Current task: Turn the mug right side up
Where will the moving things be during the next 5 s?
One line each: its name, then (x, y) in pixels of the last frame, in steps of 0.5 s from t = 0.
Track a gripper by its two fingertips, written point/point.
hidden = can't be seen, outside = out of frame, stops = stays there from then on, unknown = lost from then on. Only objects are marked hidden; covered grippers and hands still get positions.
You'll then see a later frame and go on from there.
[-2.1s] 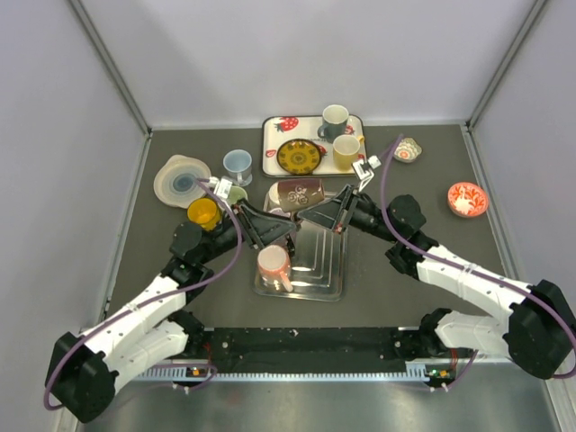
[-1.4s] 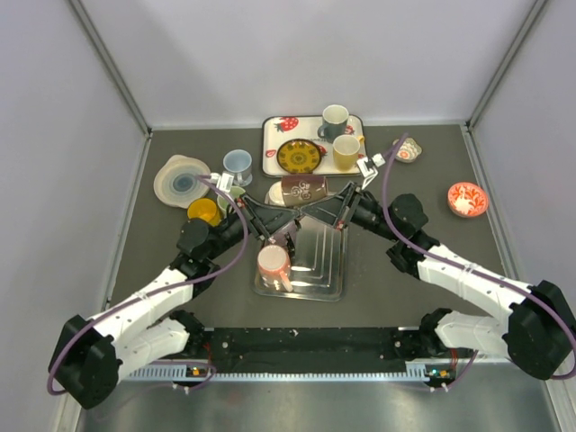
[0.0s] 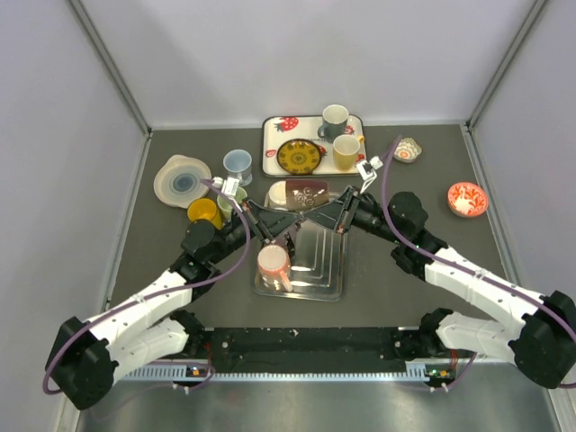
brown patterned mug: (307, 195) (305, 197) (288, 196) (236, 197) hidden hidden hidden hidden hidden hidden (172, 223)
robot's left gripper: (299, 213)/(299, 213) (296, 214)/(296, 215) (284, 214)/(284, 215) (245, 216)/(245, 216) (184, 221)/(184, 221) (157, 233)/(158, 233) (161, 233)/(162, 233) (169, 235)/(169, 235) (171, 236)/(174, 235) (165, 239)/(179, 232) (196, 211)/(216, 205)
robot's right gripper: (303, 214)/(304, 213) (302, 218)/(304, 217) (301, 220)/(304, 219) (310, 228)/(315, 226) (324, 230)/(330, 227) (330, 241)/(335, 238) stops

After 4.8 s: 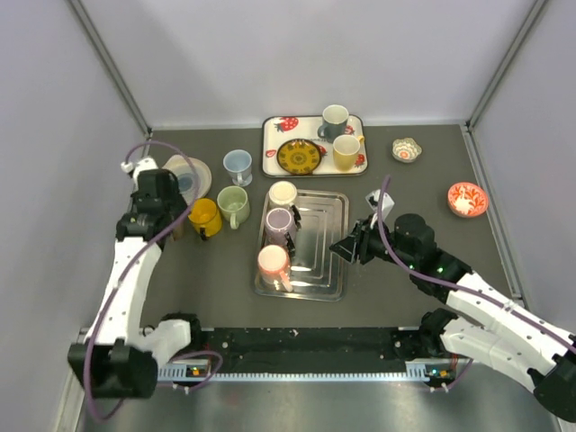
salmon pink mug: (275, 265) (275, 265) (275, 265) (275, 265) hidden (275, 265) (275, 265) (279, 265) (286, 265) (296, 249) (313, 225)
robot's left gripper: (163, 216)/(181, 208) (223, 241)/(255, 229) (250, 287)/(274, 268) (269, 283)/(292, 266) (271, 280)/(290, 267) (274, 277)/(287, 268) (282, 275)/(285, 272) (280, 275)/(284, 274) (286, 285)/(291, 284) (290, 266)/(294, 266) (306, 232)/(309, 234)
robot's right gripper: (329, 246)/(335, 243) (334, 238)/(341, 236) (332, 242)/(339, 239) (335, 240)/(342, 237) (339, 246)/(346, 243) (341, 251)/(348, 248) (341, 252)/(348, 249) (342, 252)/(349, 249) (342, 252)/(350, 249) (345, 255)/(351, 252) (338, 263)/(342, 253)

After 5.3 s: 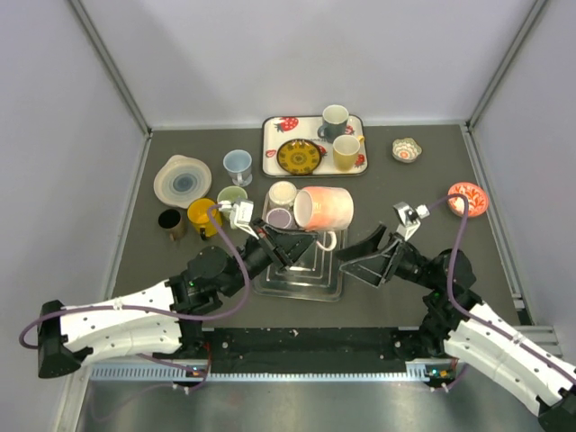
salmon pink mug: (324, 211) (329, 220) (331, 218) (328, 215) (332, 191) (397, 186) (415, 180) (419, 184) (419, 186) (419, 186) hidden
robot's left gripper: (315, 231)/(317, 232) (319, 242)/(321, 243) (324, 241)/(325, 242) (322, 241)/(323, 242) (286, 231)/(300, 236) (246, 227)/(271, 226) (230, 229)/(256, 227) (234, 235)/(261, 234) (237, 237)/(266, 236) (248, 242)/(277, 243) (280, 240)/(305, 232)
robot's right gripper: (339, 263)/(335, 252) (334, 253)/(329, 244) (330, 244)/(327, 241) (329, 242)/(328, 241) (334, 219)/(334, 219) (399, 200)/(401, 201) (411, 190)/(413, 191) (416, 202)/(418, 202) (407, 201)/(423, 205) (387, 178)/(411, 184) (376, 209)/(399, 213)

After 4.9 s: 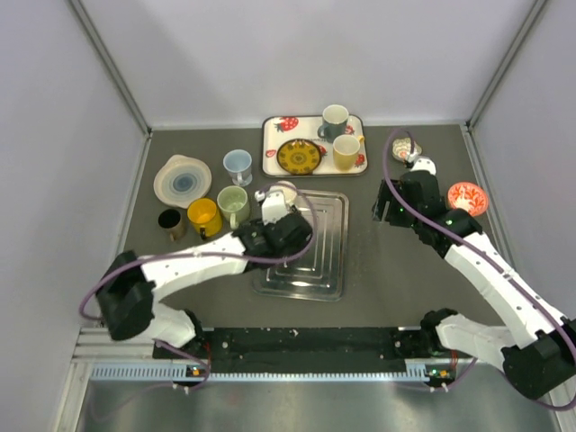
purple mug: hidden hidden hidden hidden (286, 235) (297, 229) (312, 205) (322, 204) (329, 207) (327, 200) (322, 194)
robot's left gripper: (272, 243)/(299, 238) (276, 243)/(294, 233) (280, 238)/(289, 232) (285, 235)/(288, 233) (284, 242)/(288, 241) (294, 243)/(297, 242) (307, 220)/(309, 220) (316, 225)/(316, 225) (322, 227)/(323, 227) (324, 223)/(325, 223) (323, 220)/(323, 220)
robot's right gripper: (375, 208)/(398, 211) (375, 212)/(398, 215) (371, 214)/(393, 216) (370, 216)/(392, 219) (370, 220)/(391, 223) (359, 234)/(378, 237) (340, 249)/(345, 251) (339, 237)/(337, 237) (334, 231)/(331, 232) (330, 223)/(328, 225) (327, 216)/(327, 217)

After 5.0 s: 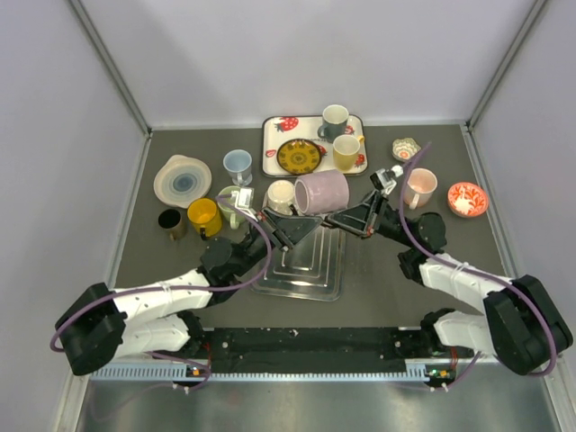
purple mug: (321, 193) (325, 191) (362, 189) (380, 192) (387, 190) stops
robot's left gripper: (322, 219)/(322, 220) (319, 228)/(322, 231) (288, 231)/(299, 230) (269, 243)/(285, 240) (261, 246)/(279, 243) (257, 248)/(277, 245) (256, 238)/(283, 233) (281, 221)/(301, 210) (279, 213)/(292, 204) (282, 210)/(296, 202) (283, 205)/(292, 198)
robot's right gripper: (327, 216)/(327, 216) (331, 214)/(331, 214) (370, 199)/(372, 199) (382, 208)/(384, 208) (387, 205)/(389, 205) (386, 201)/(392, 201) (371, 184)/(395, 187) (364, 213)/(388, 215) (364, 216)/(386, 218) (361, 221)/(383, 222) (360, 219)/(382, 220)

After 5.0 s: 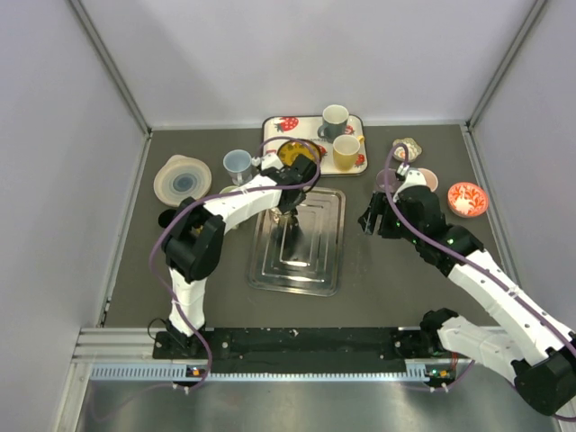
cream mug: hidden hidden (300, 212) (315, 197) (321, 196) (329, 196) (331, 194) (328, 191) (335, 193) (399, 198) (421, 239)
robot's left gripper: (284, 205)/(291, 199) (286, 206)/(289, 203) (296, 225)/(300, 223) (309, 214)/(311, 213) (315, 211)/(315, 211) (322, 217)/(322, 217) (325, 217)/(325, 217) (324, 215)/(324, 215) (323, 225)/(323, 229) (283, 232)/(298, 226) (266, 244)/(287, 237)
robot's right gripper: (360, 220)/(382, 221) (360, 222)/(382, 223) (352, 227)/(371, 227) (338, 241)/(344, 241) (333, 229)/(332, 228) (327, 223)/(326, 223) (329, 218)/(326, 218) (329, 216)/(328, 216) (332, 217)/(332, 217) (395, 219)/(398, 220) (418, 259)/(420, 261)

